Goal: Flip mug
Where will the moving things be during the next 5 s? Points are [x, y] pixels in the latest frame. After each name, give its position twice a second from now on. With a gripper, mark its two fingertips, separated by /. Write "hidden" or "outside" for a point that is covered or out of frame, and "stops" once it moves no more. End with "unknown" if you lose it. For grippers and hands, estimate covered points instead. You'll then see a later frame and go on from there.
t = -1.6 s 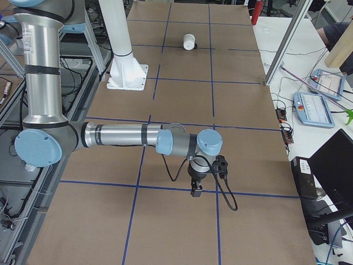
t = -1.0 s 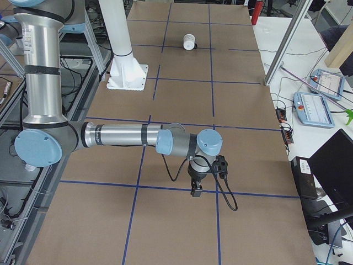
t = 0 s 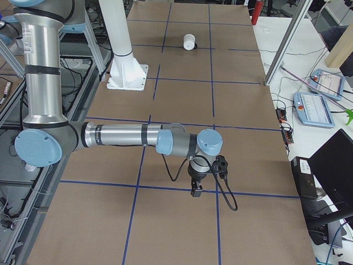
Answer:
white mug: [189, 42] [189, 42] [189, 42] [189, 42] [189, 42] [189, 42] [189, 42] [190, 41] [192, 43] [194, 47] [196, 58]
robot's left gripper: [195, 3]/[194, 5] [191, 15]/[192, 14] [190, 26]/[191, 23] [189, 33]/[190, 29] [188, 39]/[188, 34] [187, 42]/[188, 37] [188, 42]/[188, 39] [188, 40]/[189, 39] [190, 40]/[191, 40] [197, 47]/[197, 47] [200, 58]/[200, 58]

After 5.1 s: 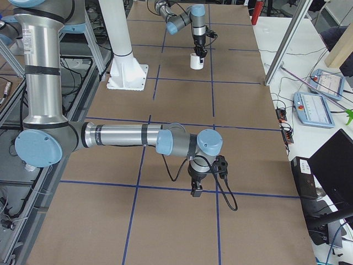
white mug: [197, 61] [192, 72] [191, 74] stops
robot's left gripper: [199, 64]/[200, 64] [194, 77]/[194, 77] [194, 78]/[194, 79] [195, 78]/[195, 79] [195, 79]/[195, 79] [193, 77]/[197, 81] [194, 67]/[201, 74] [202, 47]/[208, 53] [211, 27]/[214, 33] [212, 9]/[212, 15] outside

